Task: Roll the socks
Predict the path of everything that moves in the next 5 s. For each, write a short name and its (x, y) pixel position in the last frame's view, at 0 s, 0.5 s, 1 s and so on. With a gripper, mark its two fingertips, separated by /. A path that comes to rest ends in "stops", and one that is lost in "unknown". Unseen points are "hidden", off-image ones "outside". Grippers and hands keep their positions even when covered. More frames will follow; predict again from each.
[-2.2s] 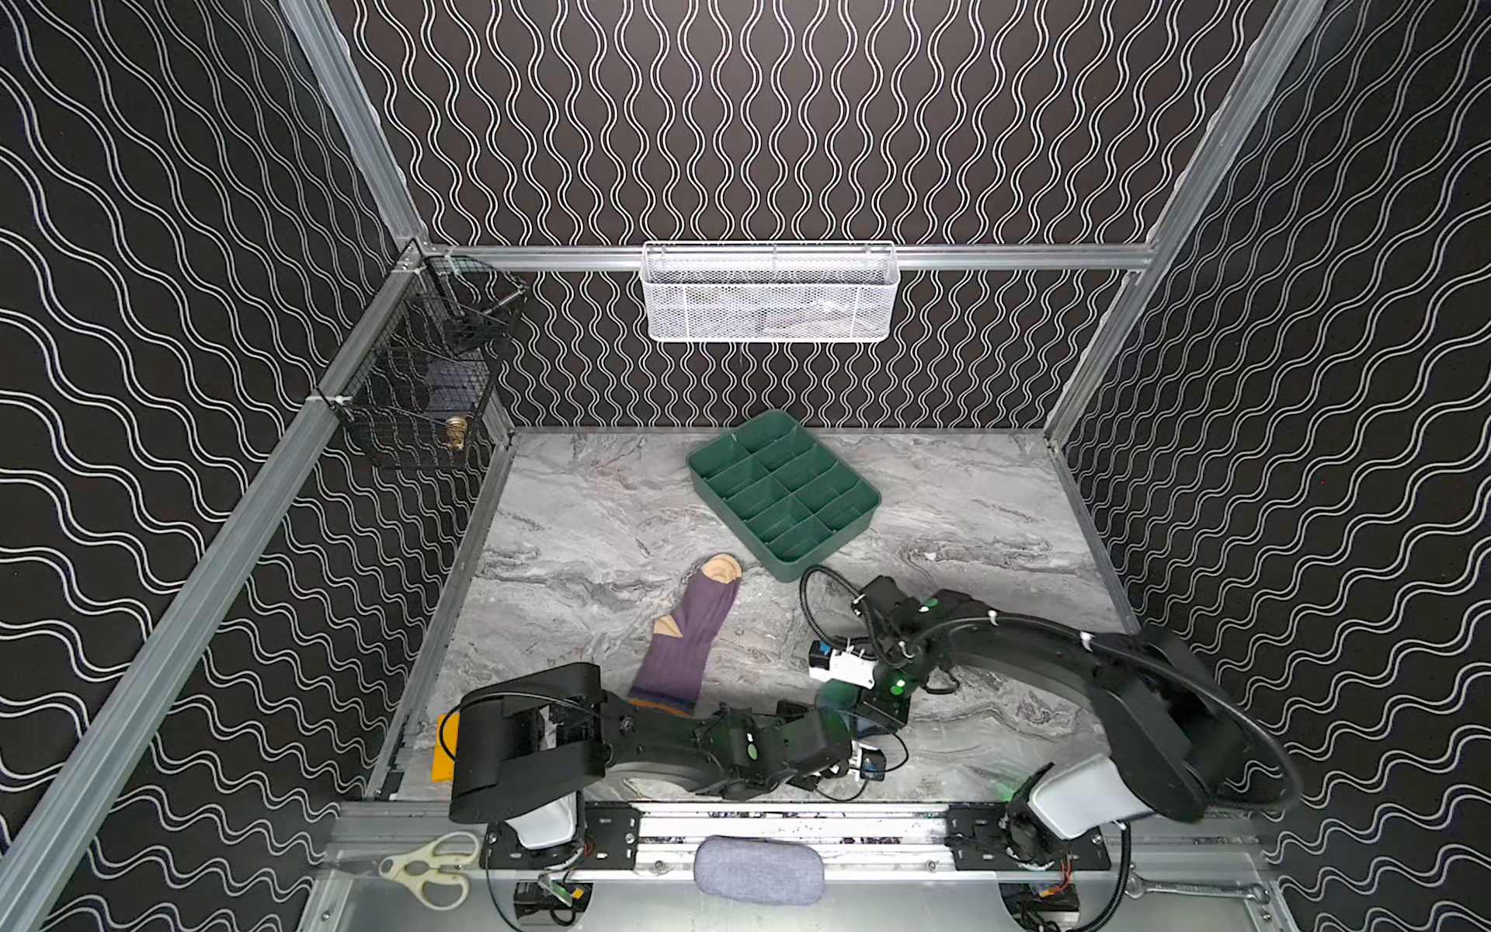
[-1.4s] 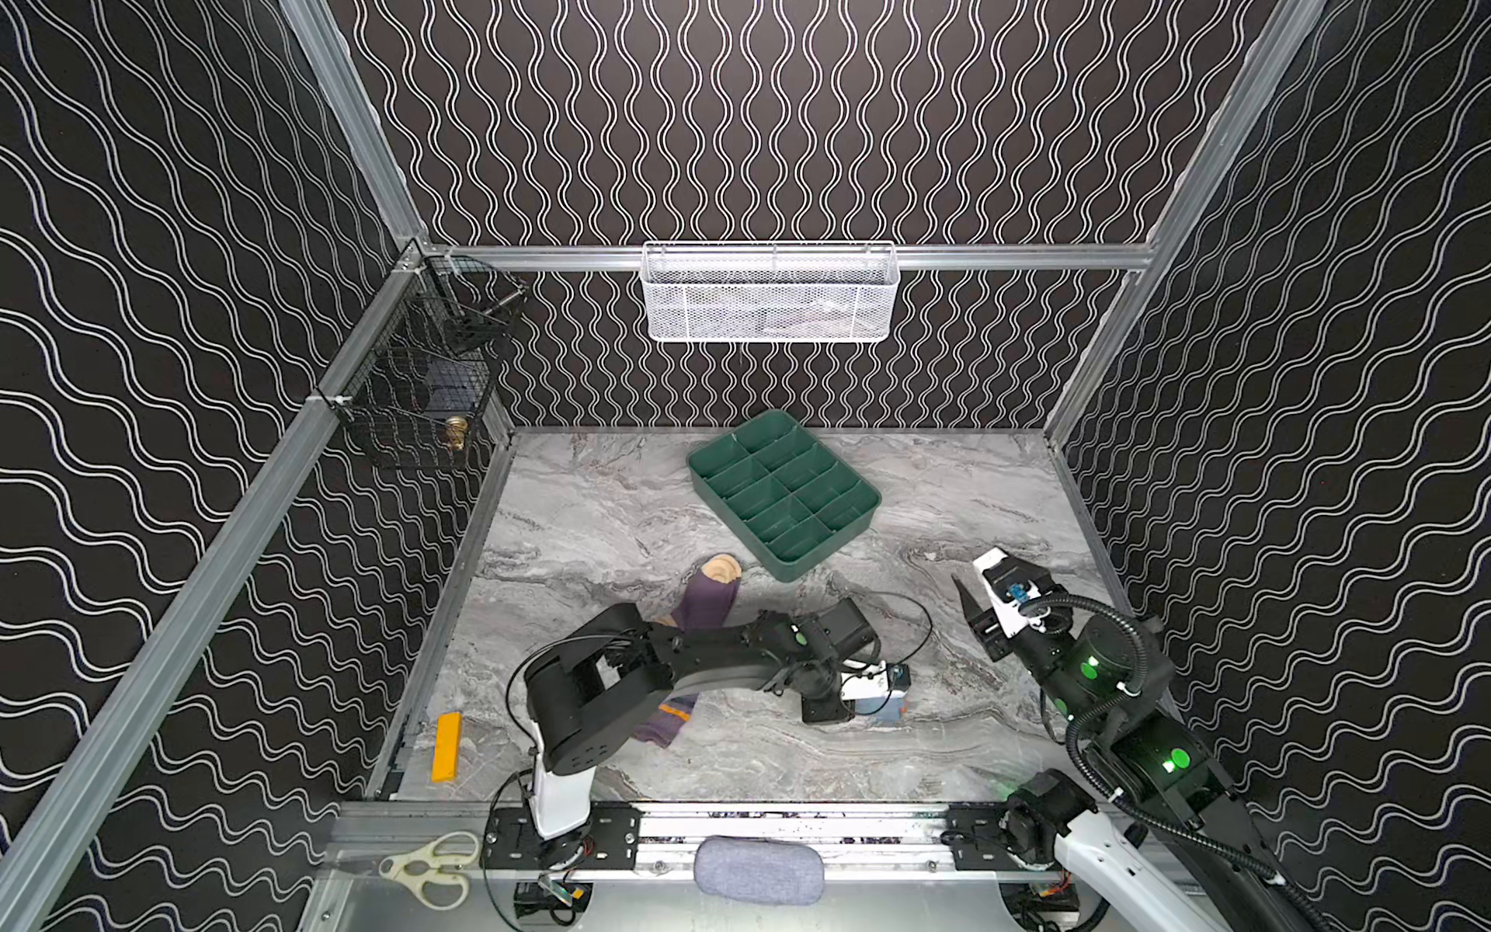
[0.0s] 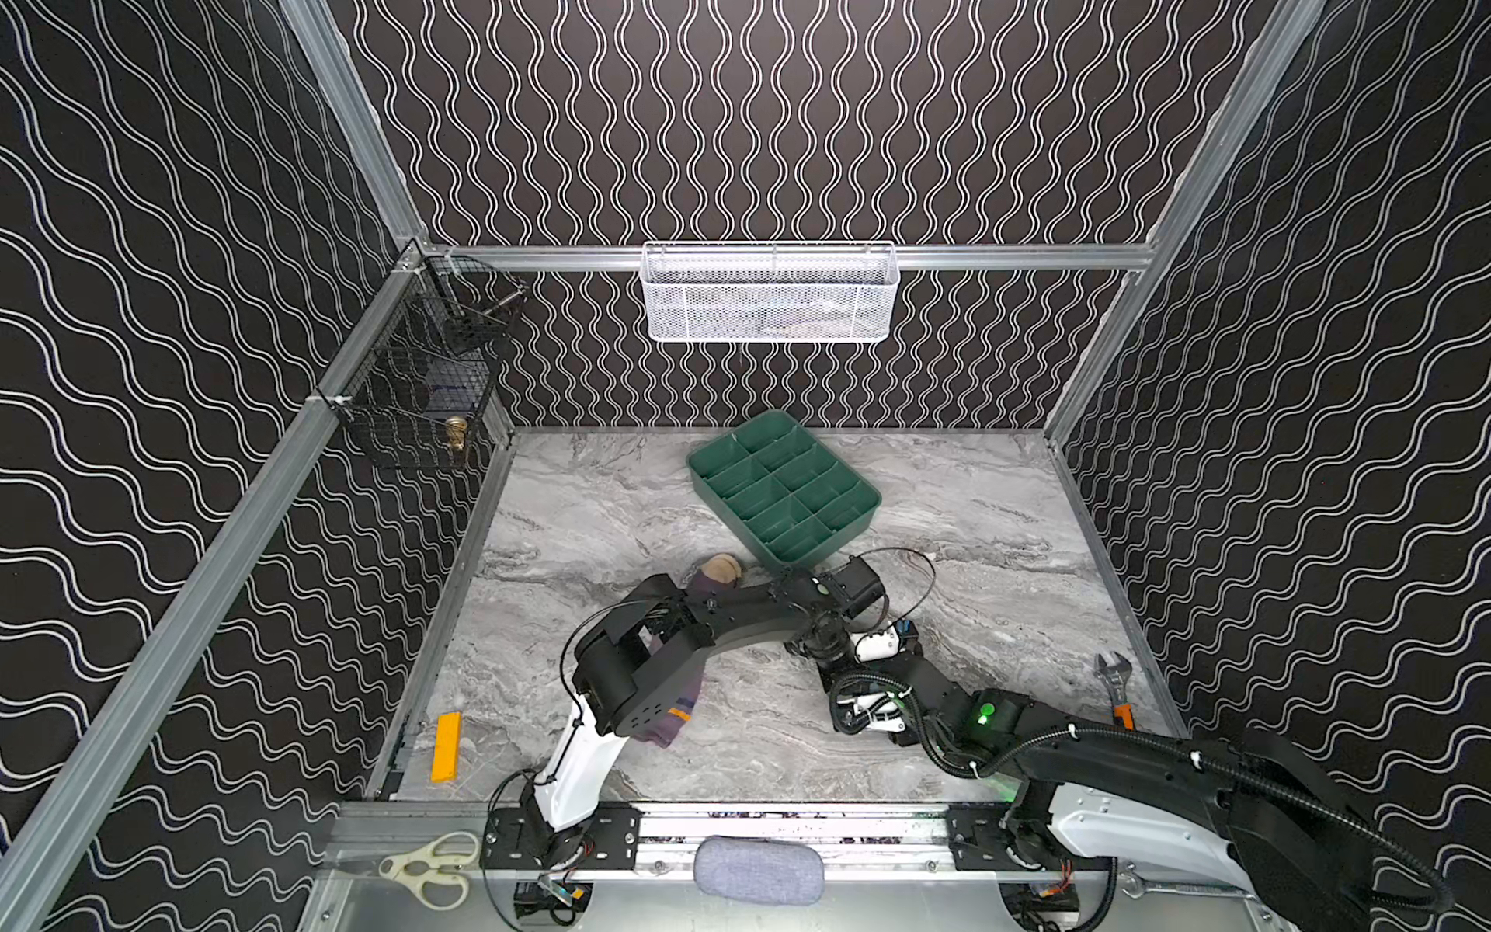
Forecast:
blue and green sock: hidden hidden (824, 706) (806, 721) (813, 718) hidden hidden (853, 690) (841, 672) stops
robot's left gripper: (856, 694)/(858, 698) (833, 693)/(838, 707) (752, 616)/(772, 647) (707, 554)/(736, 609) (782, 686)/(771, 743) (791, 688)/(787, 738) (799, 714)/(799, 715) (817, 694)/(818, 702) (808, 686)/(810, 692) stops
robot's right gripper: (890, 703)/(883, 665) (868, 706)/(866, 698) (845, 727)/(843, 718) (814, 740)/(813, 732) (812, 734)/(811, 728) (811, 732)/(810, 726) (819, 726)/(819, 718) (868, 630)/(888, 596) (894, 621)/(918, 584) (848, 707)/(841, 667) (829, 676)/(829, 673)

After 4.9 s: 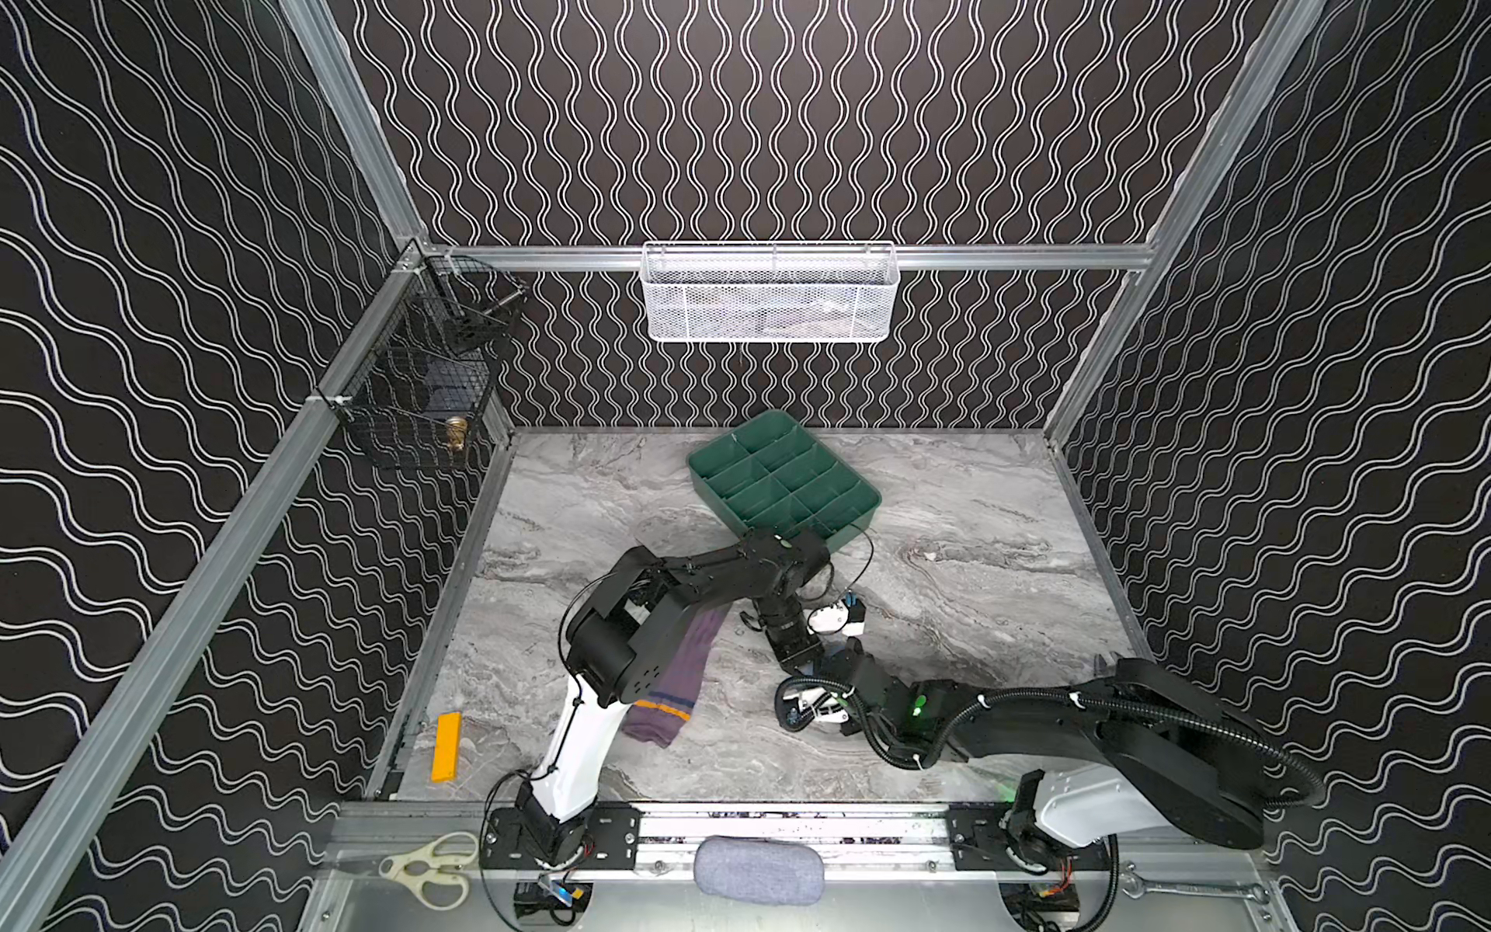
green divided tray: (783, 492) (783, 492) (783, 492) (783, 492) (783, 492) (783, 492) (783, 492) (780, 496) (826, 531) (859, 576) (859, 602)
blue and green sock: (834, 666) hidden (832, 699) (842, 701) (849, 661) (853, 526) (876, 480) (855, 489) (877, 502) (906, 559) (909, 625)
robot's left gripper: (808, 682)/(811, 687) (776, 633)/(790, 670) (686, 548)/(728, 603) (768, 637)/(768, 697) (805, 635)/(808, 684) (685, 552)/(729, 567) (727, 526)/(753, 513) (743, 554)/(760, 543) (777, 560)/(780, 560) (789, 611)/(791, 611) (792, 633)/(794, 633)
robot's right gripper: (829, 676)/(828, 671) (826, 698)/(825, 690) (834, 710)/(834, 702) (832, 699)/(832, 693) (834, 688)/(834, 682) (850, 526)/(854, 518) (878, 486)/(884, 479) (858, 502)/(863, 494) (885, 502)/(892, 496) (916, 581)/(922, 573) (933, 653)/(935, 643)

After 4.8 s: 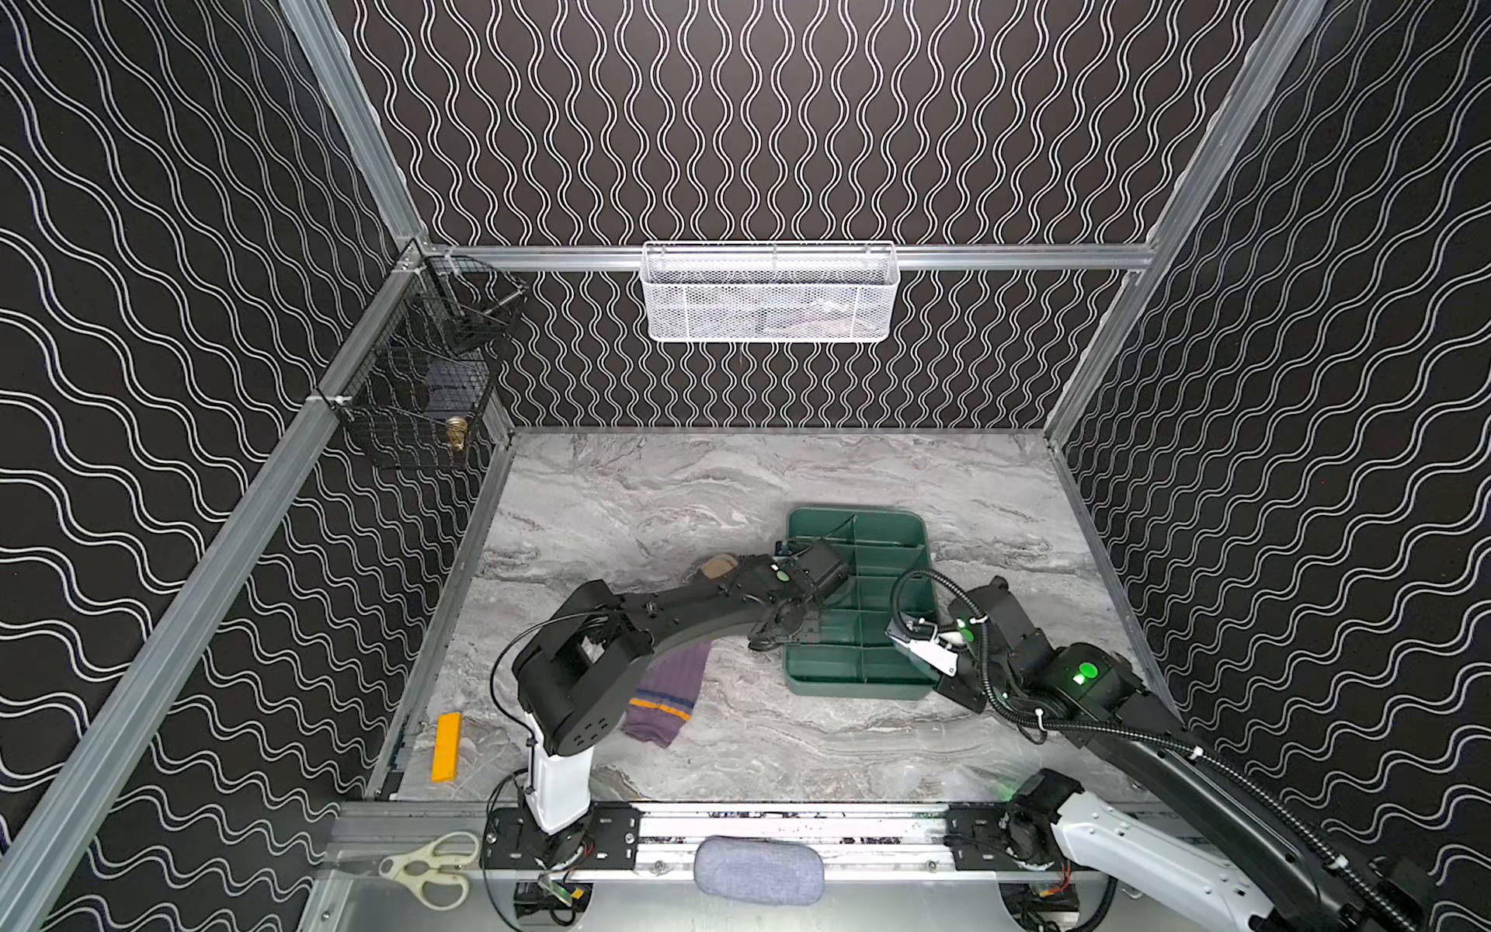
green divided tray: (857, 599) (862, 608) (864, 613) (863, 615) (870, 623) stops
blue and green sock: (916, 624) (900, 626) (892, 632) (896, 644) (904, 656) stops
robot's left gripper: (788, 626)/(790, 626) (783, 640)/(808, 641) (754, 580)/(812, 577) (721, 583)/(781, 579) (699, 589)/(758, 583) (701, 590)/(760, 585) (699, 590)/(758, 584) (685, 584)/(747, 576) (622, 569)/(690, 565) (717, 639)/(768, 638) (785, 621)/(813, 620)
robot's right gripper: (932, 652)/(935, 643) (927, 625)/(929, 616) (899, 633)/(899, 624) (898, 653)/(897, 644) (902, 659)/(901, 650) (915, 673)/(913, 665) (909, 680)/(904, 655) (910, 654)/(906, 599) (891, 542)/(945, 507) (927, 576)/(975, 586) (932, 625)/(976, 628)

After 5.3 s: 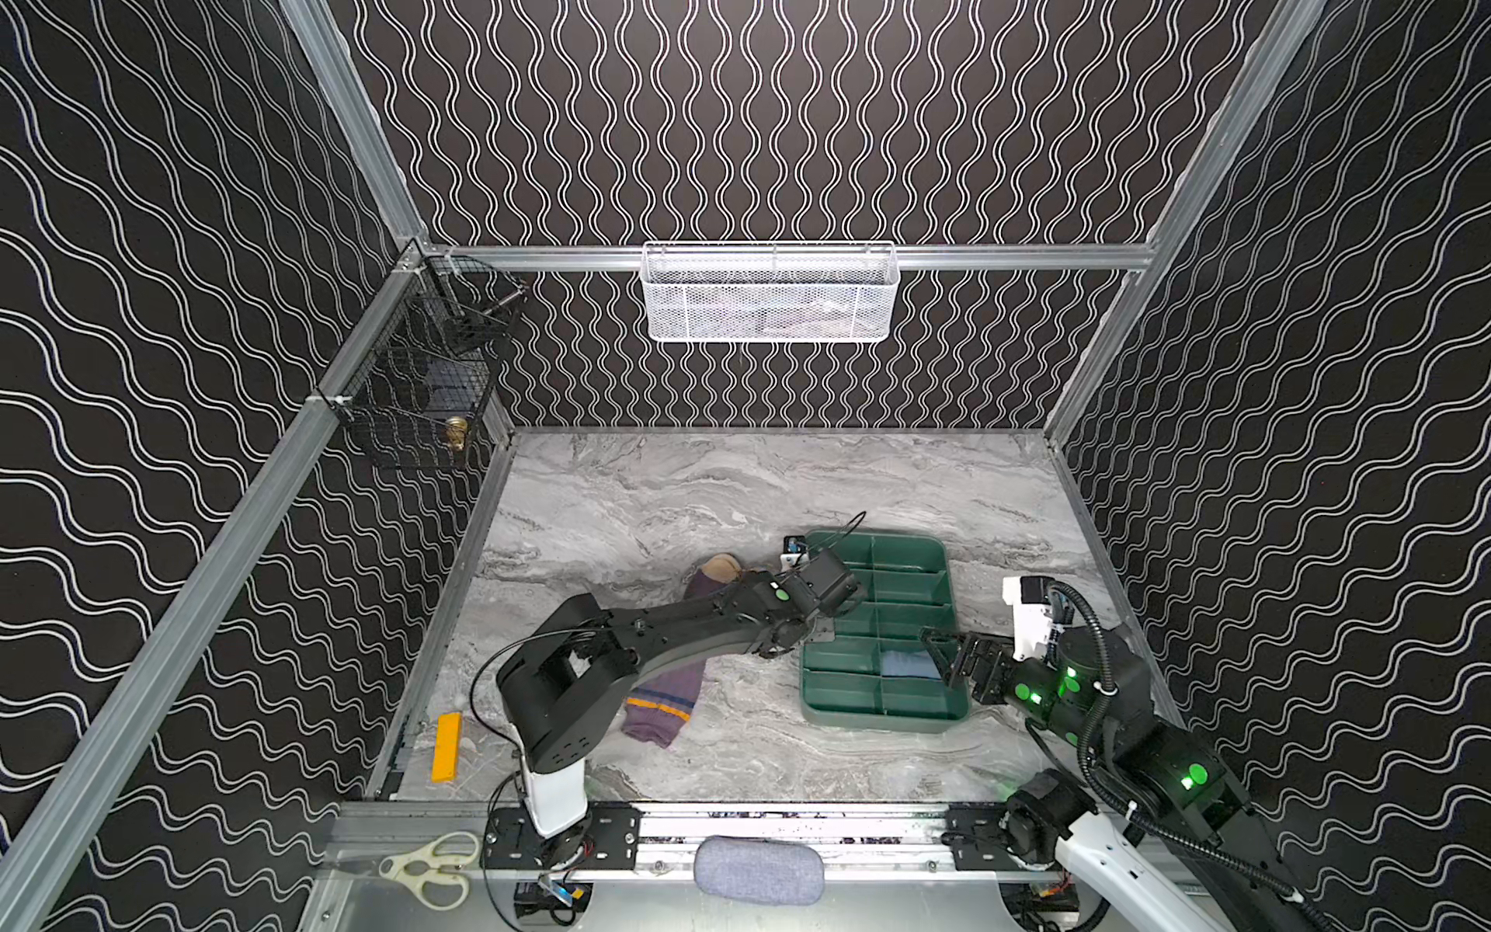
green divided tray: (881, 629) (925, 624) (960, 624) stops
blue and green sock: (913, 664) (958, 660) (995, 662) (995, 662) (995, 662) hidden hidden (995, 662) hidden hidden hidden
purple striped sock: (683, 648) (683, 648) (683, 648) (683, 648) (683, 648) (683, 648) (691, 637) (712, 611) (720, 607) (721, 609) (740, 632)
robot's left gripper: (804, 616)/(809, 616) (860, 613)/(862, 613) (867, 609)/(900, 609) (669, 538)/(734, 531) (620, 658)/(674, 647) (614, 713)/(663, 697) (610, 665)/(662, 644) (602, 669)/(658, 650) (597, 629)/(658, 612) (547, 625)/(613, 602) (547, 633)/(616, 614)
robot's right gripper: (923, 632)/(966, 633) (945, 617)/(986, 624) (968, 594)/(1016, 606) (842, 542)/(893, 548) (728, 520)/(766, 522) (729, 584)/(757, 582) (725, 580)/(738, 578) (762, 542)/(770, 540) (746, 580)/(787, 549) (664, 667)/(702, 632) (698, 718)/(733, 687)

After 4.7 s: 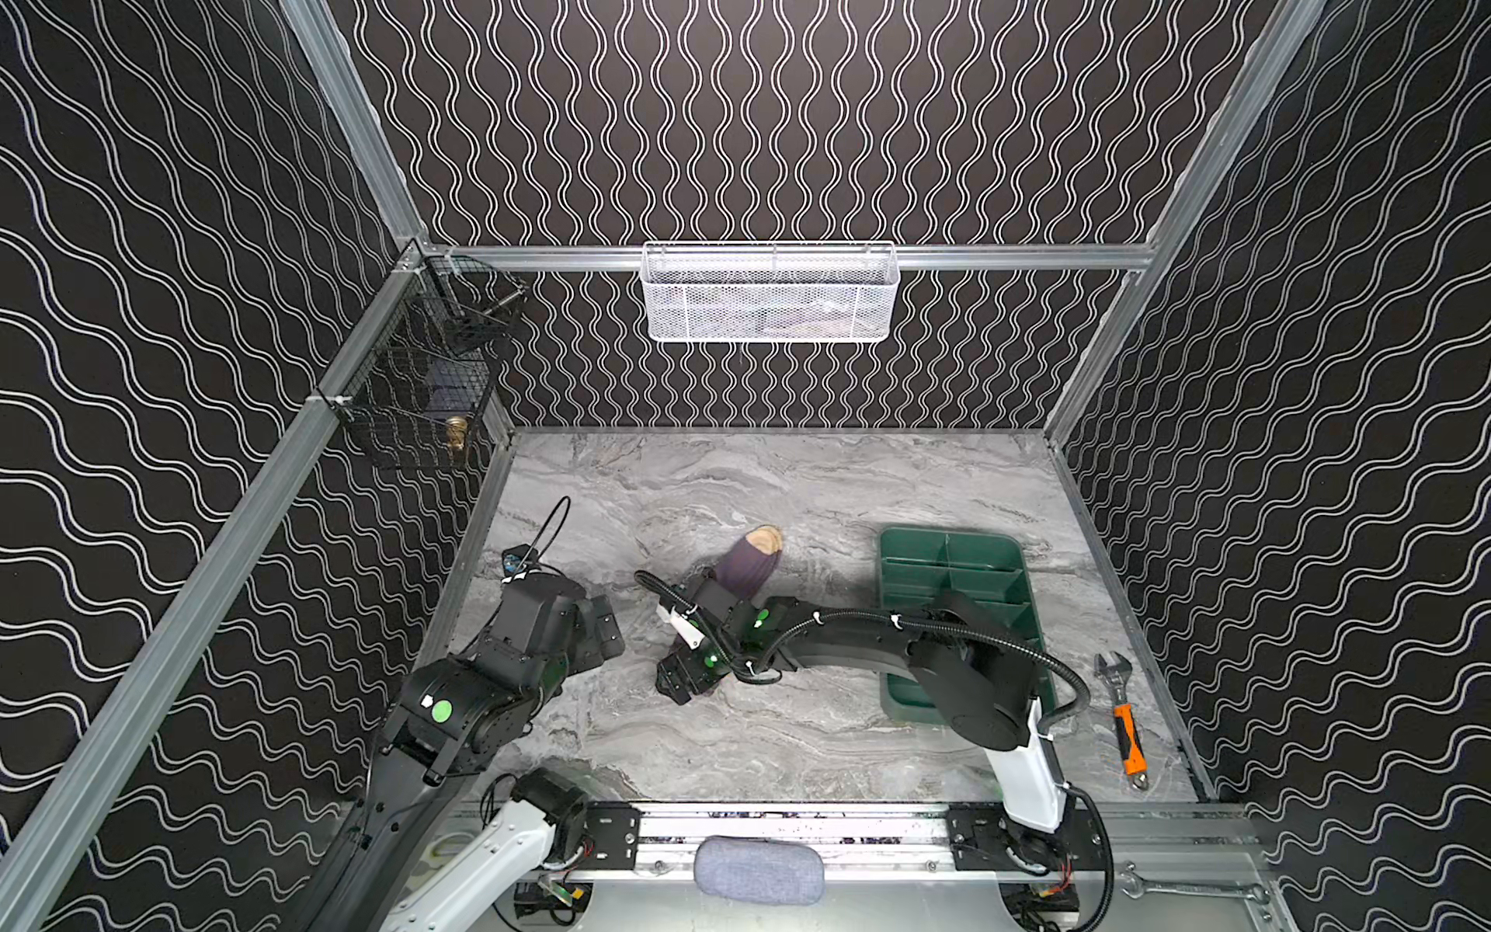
purple striped sock: (722, 608) (753, 648) (756, 652) (757, 652) (757, 652) (755, 649) stops
robot's left gripper: (541, 635)/(608, 611) (575, 618)/(643, 613) (669, 587)/(724, 618) (779, 690)/(791, 753) (770, 682)/(786, 735) (769, 686)/(794, 745) (779, 715)/(786, 731) stops
robot's right gripper: (659, 686)/(697, 656) (736, 741)/(768, 704) (811, 558)/(853, 543) (917, 517)/(965, 534) (918, 508)/(963, 521) (917, 508)/(961, 519) (923, 506)/(969, 515) (922, 560)/(952, 544) (841, 711)/(846, 676) (802, 719)/(806, 684) (797, 707)/(800, 674)

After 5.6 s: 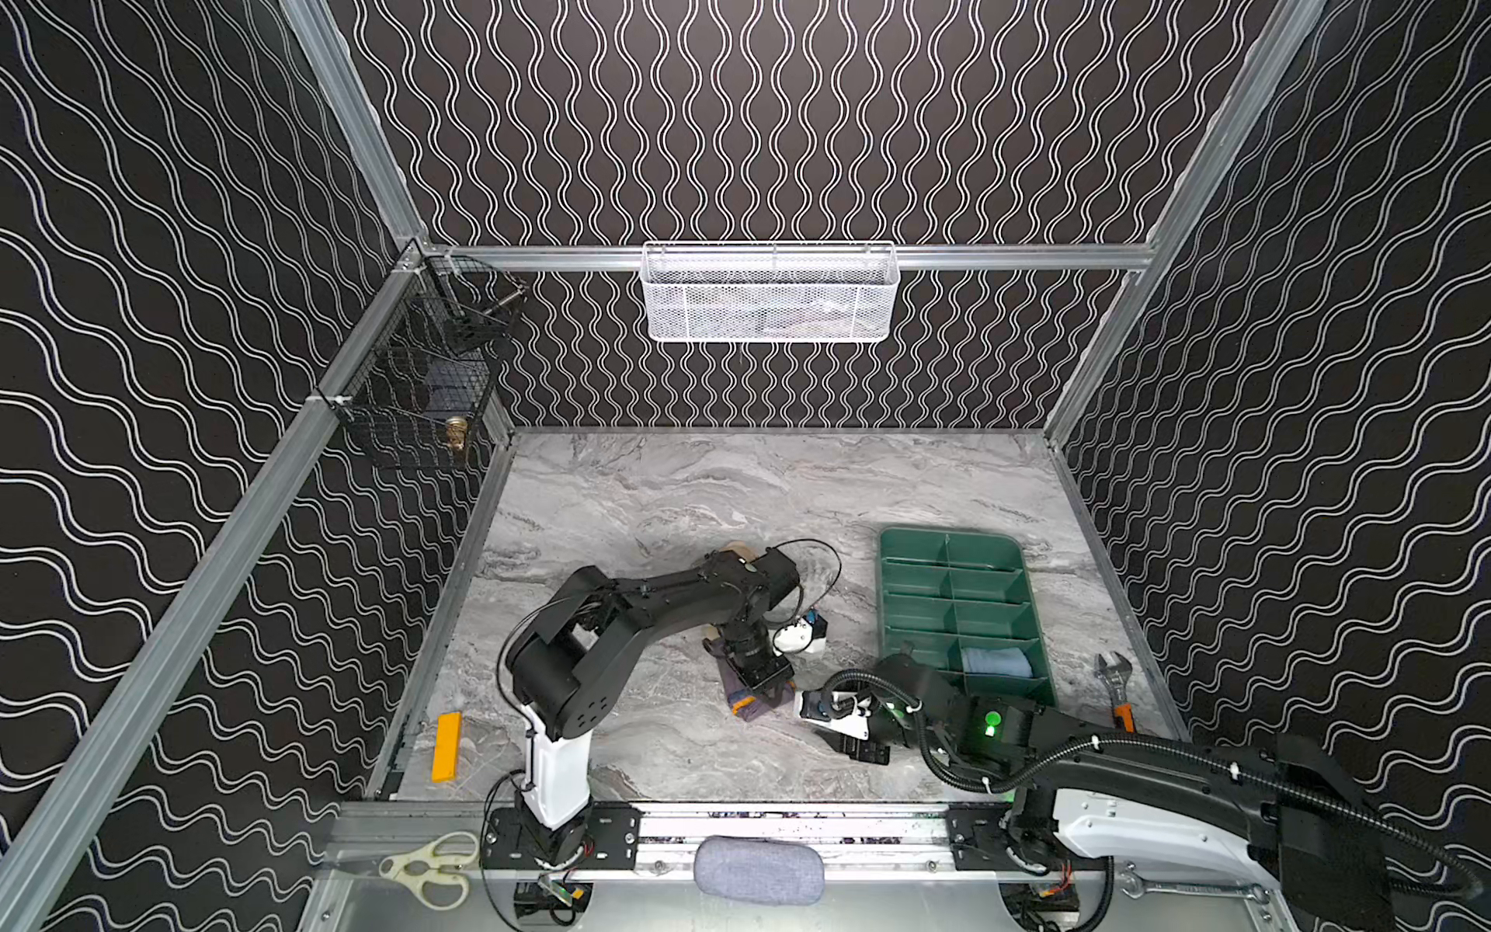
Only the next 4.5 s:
purple striped sock: (748, 634) (743, 627) (740, 622) (737, 620) (735, 620) (733, 616) (731, 610) (729, 603) stops
robot's left gripper: (776, 701)/(777, 702) (755, 686)/(770, 708) (743, 646)/(770, 686) (688, 604)/(731, 651) (673, 609)/(719, 653) (661, 590)/(707, 638) (685, 612)/(718, 667) (694, 663)/(696, 717) (703, 659)/(707, 697) (715, 646)/(723, 696)
robot's right gripper: (815, 728)/(818, 693) (801, 724)/(807, 689) (807, 722)/(810, 688) (766, 706)/(766, 674) (759, 693)/(759, 693) (745, 708)/(745, 706) (730, 691)/(730, 690) stops

